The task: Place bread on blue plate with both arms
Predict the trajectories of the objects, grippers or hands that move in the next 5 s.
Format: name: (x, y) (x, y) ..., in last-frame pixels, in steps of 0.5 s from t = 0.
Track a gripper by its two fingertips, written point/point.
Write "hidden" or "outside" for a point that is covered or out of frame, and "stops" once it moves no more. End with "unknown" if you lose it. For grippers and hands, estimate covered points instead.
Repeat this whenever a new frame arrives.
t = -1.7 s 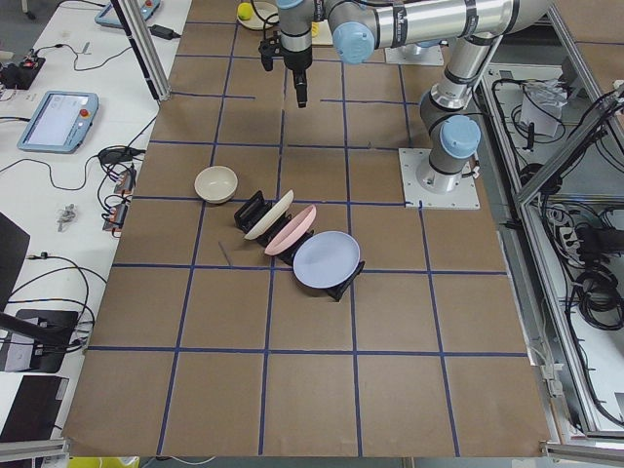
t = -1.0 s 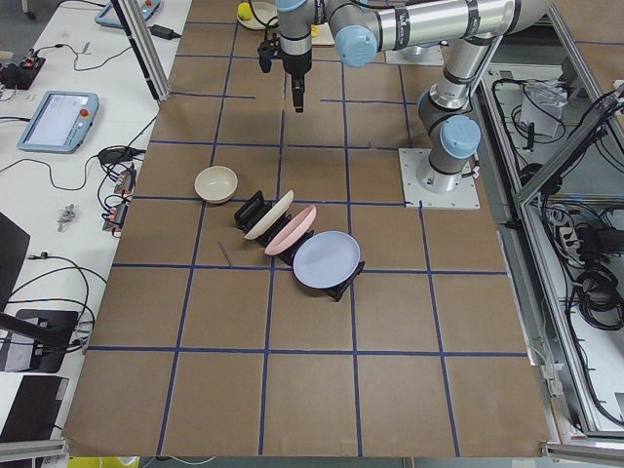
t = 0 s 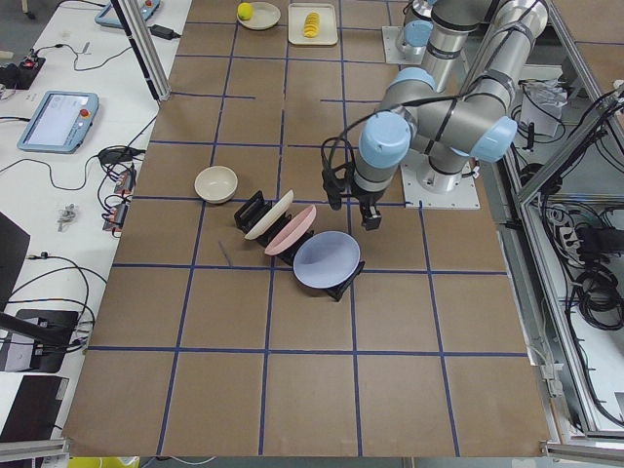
blue plate: (327, 259) (327, 259) (327, 259) (327, 259) (327, 259) (327, 259) (326, 258) (330, 243) (340, 205) (325, 175) (307, 146)
yellow ridged bread: (311, 24) (311, 24) (311, 24) (311, 24) (311, 24) (311, 24) (311, 24) (311, 24) (311, 24) (309, 19) (306, 13)
robot's left gripper: (364, 222)/(354, 190) (362, 267)/(354, 235) (337, 279)/(332, 247) (323, 293)/(320, 262) (320, 296)/(317, 265) (320, 292)/(318, 266) (322, 284)/(321, 276) (323, 278)/(323, 276) (342, 234)/(342, 232) (353, 200)/(353, 197) (311, 163)/(311, 161)
robot's right gripper: outside (332, 4)/outside (328, 9)/(311, 5) (323, 9)/(306, 8) (319, 16)/(302, 15) (317, 23)/(300, 22) (316, 28)/(299, 28) (320, 30)/(303, 31) (317, 31)/(305, 31) (310, 28)/(308, 28) (303, 16)/(301, 16)

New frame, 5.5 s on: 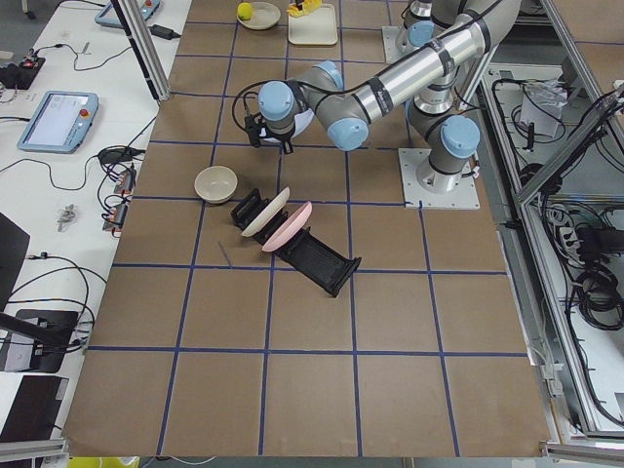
blue plate: (290, 118) (286, 116) (282, 114) (279, 112) stops
yellow ridged bread: (304, 7) (305, 17) (306, 27) (307, 36) hidden hidden (291, 95) (290, 101) (290, 106) stops
robot's left gripper: (286, 141)/(285, 139) (274, 115)/(274, 113) (280, 116)/(276, 109) (276, 142)/(268, 120) (278, 162)/(272, 139) (284, 161)/(277, 139) (292, 145)/(285, 124) (302, 120)/(293, 98) (295, 109)/(287, 87) (293, 106)/(287, 84) (293, 104)/(288, 82)
robot's right gripper: (299, 13)/(298, 12) (307, 20)/(307, 19) (308, 27)/(308, 26) (299, 45)/(299, 44) (286, 68)/(286, 66) (283, 89)/(283, 87) (285, 102)/(285, 100) (284, 107)/(284, 103) (282, 111)/(283, 96) (278, 108)/(279, 92) (269, 85)/(266, 69)

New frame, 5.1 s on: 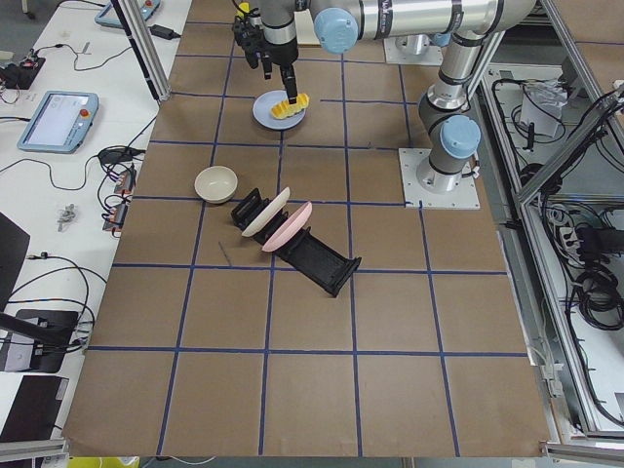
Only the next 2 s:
robot's left gripper: (293, 104)/(287, 82) (294, 101)/(288, 80) (295, 92)/(289, 73) (303, 95)/(295, 77) (304, 97)/(295, 80)
robot's right gripper: (268, 80)/(264, 64) (272, 30)/(272, 15) (284, 4)/outside outside outside

